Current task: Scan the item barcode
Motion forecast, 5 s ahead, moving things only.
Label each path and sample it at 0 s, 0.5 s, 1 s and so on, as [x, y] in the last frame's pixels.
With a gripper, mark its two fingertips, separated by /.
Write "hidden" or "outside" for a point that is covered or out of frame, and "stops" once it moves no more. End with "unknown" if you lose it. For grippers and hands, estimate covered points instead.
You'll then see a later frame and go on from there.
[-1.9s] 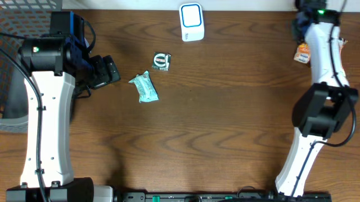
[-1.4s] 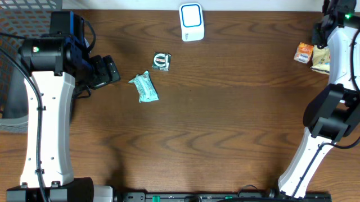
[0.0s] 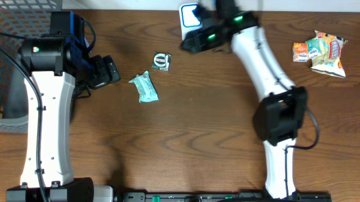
mint green wipes packet: [145, 88] [145, 88] [141, 88] [158, 93] [172, 97] [169, 98] [173, 101] [185, 107] [192, 111] [193, 112] [194, 114]
robot's right gripper: [179, 48]/[192, 44] [139, 86]/[151, 77] [152, 92]/[155, 90] [182, 98]/[182, 98] [174, 94]/[191, 81] [164, 107]/[176, 92] [174, 104]/[176, 102] [184, 101]/[186, 100] [201, 114]/[207, 116] [222, 95]/[235, 99] [197, 112]/[211, 107]

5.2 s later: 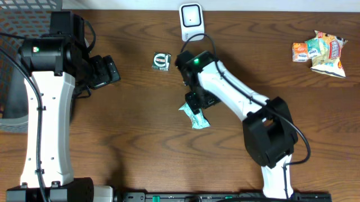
mint green wipes packet: [195, 115] [195, 115] [195, 113] [193, 106] [198, 111] [211, 115] [211, 115] [212, 115] [212, 113] [206, 108] [191, 115]
robot's right gripper: [197, 112]/[212, 104] [183, 119]/[195, 109] [194, 115]/[198, 112] [191, 104]/[191, 104] [196, 113]/[197, 114] [225, 103]/[234, 106] [207, 110]/[219, 107] [193, 116]/[205, 109] [210, 115]/[214, 113] [198, 104]/[198, 104] [190, 114]/[190, 115]

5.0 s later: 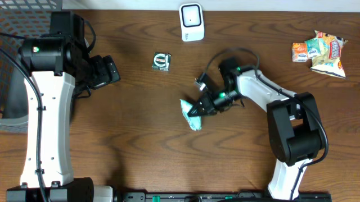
mint green wipes packet: [191, 115] [213, 111] [213, 112] [212, 112] [209, 111] [198, 85] [186, 59] [201, 61] [217, 62] [223, 78] [224, 89]
robot's right gripper: [190, 114]/[190, 115] [217, 108]/[221, 112] [229, 103]/[236, 107] [219, 112]/[229, 115] [213, 113]/[213, 113] [204, 63]/[204, 63] [193, 62]/[193, 62] [194, 65]/[194, 65] [223, 68]/[223, 68] [233, 89]/[235, 88] [201, 105]/[216, 96]

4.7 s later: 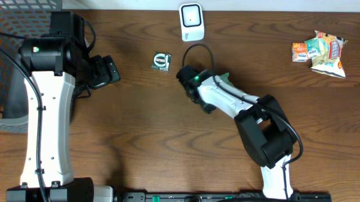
mint green wipes packet: [224, 88] [224, 89] [225, 91] [226, 93] [214, 68] [203, 44] [199, 25] [249, 35] [305, 58] [310, 73] [310, 73]
robot's right gripper: [218, 100]/[223, 97] [211, 81]/[233, 74] [226, 82]/[238, 81] [224, 90]/[224, 90] [206, 40]/[206, 40] [192, 9]/[192, 9] [196, 23]/[196, 23] [263, 30]/[263, 30] [302, 45]/[320, 52] [256, 35]/[270, 40] [179, 42]/[199, 39]

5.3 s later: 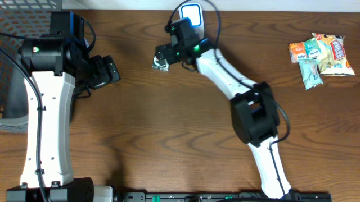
small dark green box: [161, 61] hidden hidden hidden [176, 75] [176, 75] hidden [174, 76] [175, 78] [178, 77] [187, 61]
robot's right gripper: [156, 54]/[178, 49] [148, 60]/[170, 54] [157, 66]/[173, 62] [169, 75]/[182, 70] [168, 74]/[186, 65] [167, 75]/[188, 67] [168, 79]/[185, 74] [166, 75]/[183, 72] [170, 77]/[182, 74] [167, 69]/[179, 73] [182, 49]/[187, 62]

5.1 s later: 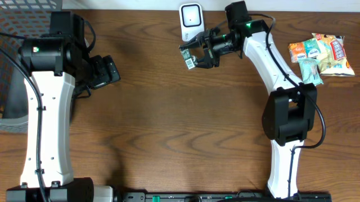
small dark green box: [188, 58] [184, 59] [179, 64] [178, 65] [178, 65] [175, 67] [175, 67] [173, 68] [173, 68] [183, 76] [198, 89]
robot's right gripper: [181, 49]/[187, 63] [177, 52]/[183, 65] [171, 56]/[178, 69] [171, 56]/[178, 69] [171, 56]/[178, 69] [168, 58]/[175, 71] [168, 59]/[175, 71] [166, 60]/[173, 73] [166, 61]/[173, 73] [178, 69]/[189, 77] [193, 84]/[205, 86]

